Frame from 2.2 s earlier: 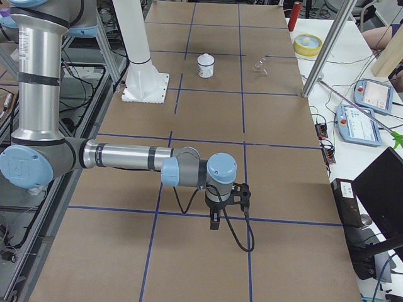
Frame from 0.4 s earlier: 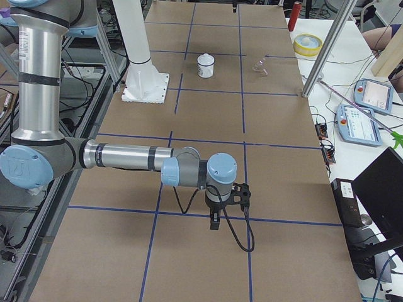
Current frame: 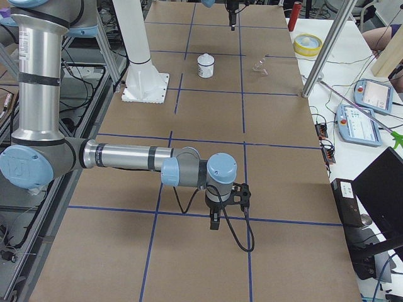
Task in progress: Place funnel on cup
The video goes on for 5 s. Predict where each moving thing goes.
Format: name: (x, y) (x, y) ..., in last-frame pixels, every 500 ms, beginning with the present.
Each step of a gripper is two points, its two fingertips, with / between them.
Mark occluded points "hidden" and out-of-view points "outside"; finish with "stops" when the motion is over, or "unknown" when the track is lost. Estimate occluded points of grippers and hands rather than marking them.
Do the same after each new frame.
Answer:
white lid with knob: (206, 59) (206, 59) (206, 59) (206, 59) (206, 59) (206, 59) (206, 59) (206, 58) (209, 50) (212, 43) (210, 46)
robot's left gripper: (229, 29)/(231, 34) (215, 44)/(218, 50) (207, 50)/(210, 57) (205, 52)/(208, 59) (205, 53)/(207, 59) (203, 55)/(206, 61) (203, 57)/(204, 61) (202, 57)/(203, 59) (207, 47)/(209, 49) (208, 38)/(209, 41) (205, 43)/(207, 46)

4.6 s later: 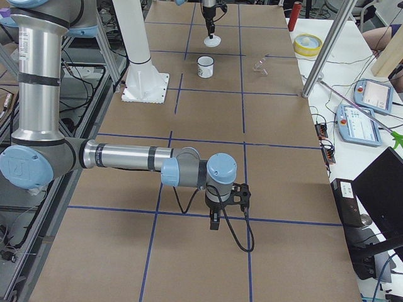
white lid with knob: (212, 41) (210, 47) (208, 51) (206, 55) stops
robot's left gripper: (207, 38)/(208, 41) (205, 46)/(206, 48) (202, 54)/(203, 57) (202, 53)/(204, 57) (209, 43)/(213, 49) (228, 51)/(236, 53) (243, 52)/(253, 48) (249, 57)/(260, 52) (255, 61)/(266, 56) (259, 63)/(267, 58) (264, 62)/(265, 62)

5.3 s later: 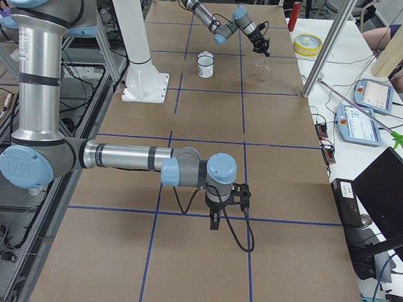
clear glass funnel: (262, 61) (243, 55) (224, 50) (213, 49) (206, 52) (202, 54) (200, 56) (199, 58) (201, 59) stops
robot's left gripper: (267, 58)/(267, 58) (262, 48)/(263, 48) (235, 45)/(235, 45) (212, 53)/(212, 53) (209, 55)/(210, 56) (207, 62)/(208, 62) (206, 64)/(206, 64) (207, 64)/(207, 64) (208, 65)/(208, 65) (209, 66)/(209, 67) (205, 61)/(212, 68)

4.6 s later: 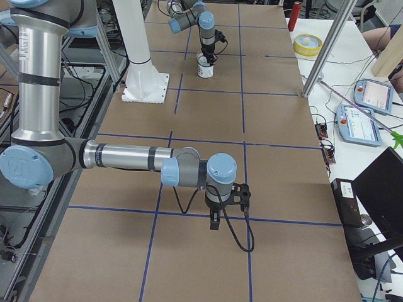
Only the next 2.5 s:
robot's left gripper: (208, 66)/(209, 67) (205, 60)/(213, 67) (213, 48)/(220, 56) (232, 25)/(236, 33) outside/(242, 6) outside

